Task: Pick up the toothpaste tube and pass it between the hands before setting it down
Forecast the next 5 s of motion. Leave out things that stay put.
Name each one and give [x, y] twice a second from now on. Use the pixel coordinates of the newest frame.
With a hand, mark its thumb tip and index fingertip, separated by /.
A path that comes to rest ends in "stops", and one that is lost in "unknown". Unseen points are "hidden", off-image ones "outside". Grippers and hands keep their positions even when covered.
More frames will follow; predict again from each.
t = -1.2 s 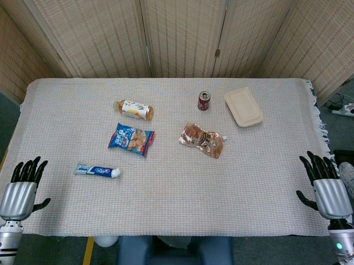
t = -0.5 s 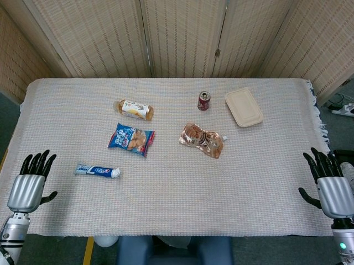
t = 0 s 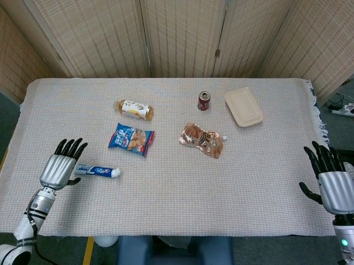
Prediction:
blue and white toothpaste tube: [97, 171] [97, 171] [97, 171] [97, 171] [99, 170] [111, 168] [136, 172] [159, 177] [166, 178] [165, 177] [164, 174]
left robot hand: [80, 179]/[87, 144] [88, 176]/[95, 150] [91, 177]/[97, 159] [93, 175]/[98, 163] [95, 173]/[98, 164] [107, 173]/[109, 165] [131, 176]/[135, 168] [153, 181]/[157, 172] [160, 181]/[164, 174] [158, 180]/[161, 172] [159, 179]/[161, 170]
right robot hand: [300, 183]/[304, 147] [298, 183]/[302, 147] [297, 184]/[301, 148] [297, 185]/[301, 149] [296, 186]/[300, 150] [278, 186]/[276, 151] [237, 190]/[224, 162] [204, 194]/[187, 176] [196, 194]/[178, 176] [203, 192]/[187, 175] [198, 193]/[182, 170]

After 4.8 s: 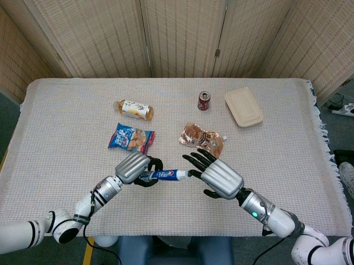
blue and white toothpaste tube: [164, 175] [164, 173] [175, 178] [177, 177] [178, 176] [178, 176] [177, 176] [174, 174] [168, 175] [155, 167] [154, 167]
left robot hand: [158, 179]/[160, 171] [160, 179]/[163, 169] [171, 184]/[173, 175] [174, 183]/[176, 174] [175, 183]/[176, 172] [175, 182]/[176, 171] [175, 181]/[175, 171] [169, 180]/[171, 169] [162, 179]/[165, 171] [149, 171]/[158, 157] [128, 162]/[137, 136]
right robot hand: [204, 191]/[189, 174] [190, 197]/[171, 163] [174, 205]/[159, 157] [173, 202]/[159, 155] [172, 200]/[158, 153] [170, 200]/[157, 153] [169, 201]/[157, 153] [180, 198]/[168, 149] [197, 189]/[190, 140] [212, 184]/[208, 136] [248, 178]/[246, 135]

